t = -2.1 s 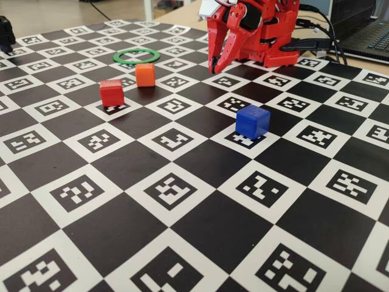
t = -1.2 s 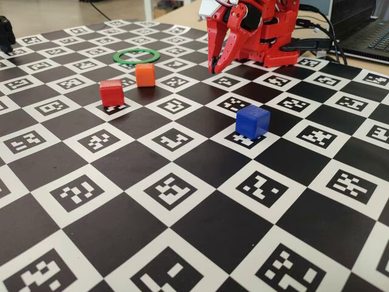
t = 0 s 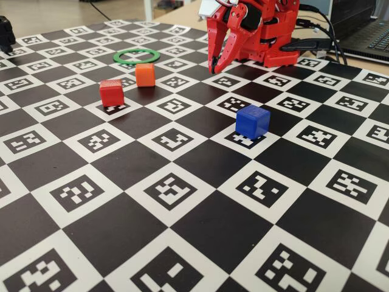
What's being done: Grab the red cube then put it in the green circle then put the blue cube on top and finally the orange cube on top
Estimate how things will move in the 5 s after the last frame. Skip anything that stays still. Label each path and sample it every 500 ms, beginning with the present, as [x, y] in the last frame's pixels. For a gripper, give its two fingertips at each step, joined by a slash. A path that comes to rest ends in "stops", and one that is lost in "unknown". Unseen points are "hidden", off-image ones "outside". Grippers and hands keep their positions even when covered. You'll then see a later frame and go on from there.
red robot gripper: [216, 73]/[211, 73] [216, 73]/[211, 73] [216, 73]/[211, 73] [216, 67]/[210, 67] [212, 38]/[208, 37] [208, 10]/[205, 7] outside outside outside [71, 26]/[124, 33] [77, 55]/[132, 60]

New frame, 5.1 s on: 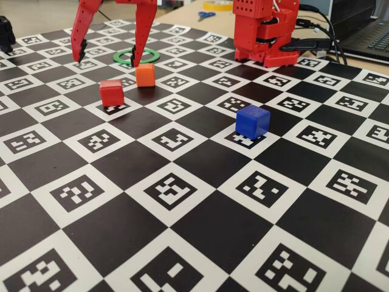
red cube: [112, 93] [112, 93] [112, 93] [112, 93] [115, 93] [116, 93] [117, 90] [120, 68] [112, 33] hidden [140, 8]
red robot gripper: [78, 62]/[134, 67] [78, 85]/[132, 89] [80, 93]/[131, 95] [84, 96]/[129, 96] [98, 99]/[130, 97] [101, 99]/[131, 98] [102, 97]/[132, 95] [105, 75]/[136, 73] [95, 40]/[126, 40] outside [129, 15]/[146, 10]

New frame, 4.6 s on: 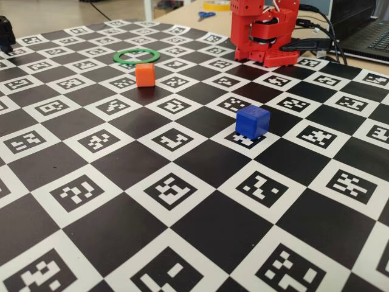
red cube: hidden [140, 8] [139, 32] [139, 40] [139, 47] stops
red robot gripper: outside [129, 15]/[146, 10] [129, 40]/[146, 34] [130, 47]/[147, 42] [129, 53]/[147, 49] [127, 55]/[145, 50] [127, 56]/[146, 50] [126, 56]/[147, 50] [119, 56]/[150, 51] [109, 43]/[146, 42] [103, 20]/[146, 22]

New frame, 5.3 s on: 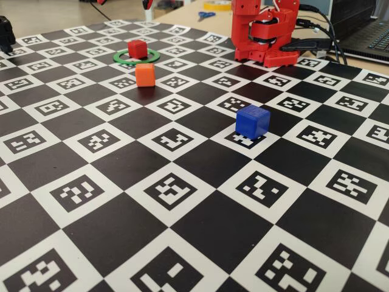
blue cube: [253, 122] [253, 122] [253, 122] [253, 122] [253, 122] [253, 122] [253, 122] [253, 122] [253, 122] [255, 120] [249, 114]
red robot gripper: [101, 4]/[146, 9] outside outside outside [230, 60]/[268, 56] [231, 105]/[268, 93] [231, 127]/[268, 113] [235, 134]/[269, 118] [237, 135]/[266, 119] [241, 132]/[265, 117] [236, 127]/[259, 111]

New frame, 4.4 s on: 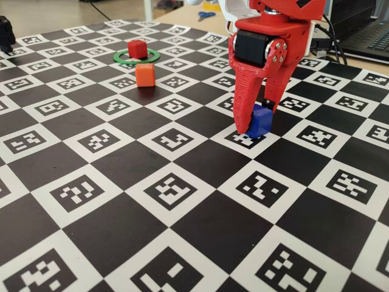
blue cube: [256, 121] [250, 115] [244, 110] [228, 83] [187, 33] [153, 7] [138, 0] [136, 6] [138, 19] [137, 28] [136, 33]
red robot gripper: [243, 133]/[266, 118] [237, 128]/[260, 112] [231, 123]/[254, 106] [215, 96]/[238, 80] [172, 43]/[198, 33] [139, 14]/[164, 8] [126, 4]/[148, 0] [125, 9]/[144, 7] [129, 26]/[147, 21] [127, 34]/[146, 29] [126, 39]/[145, 34]

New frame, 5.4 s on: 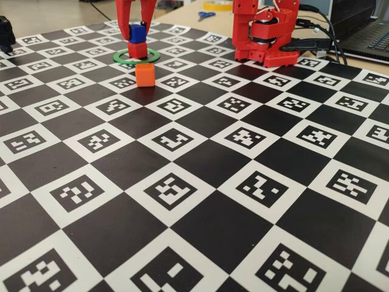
red robot gripper: [127, 40]/[146, 35] [128, 43]/[148, 37] [119, 43]/[151, 38] [112, 25]/[149, 24] outside outside [113, 16]/[165, 19] [116, 46]/[165, 48] [116, 69]/[163, 70] [123, 78]/[162, 77] [132, 80]/[161, 79]

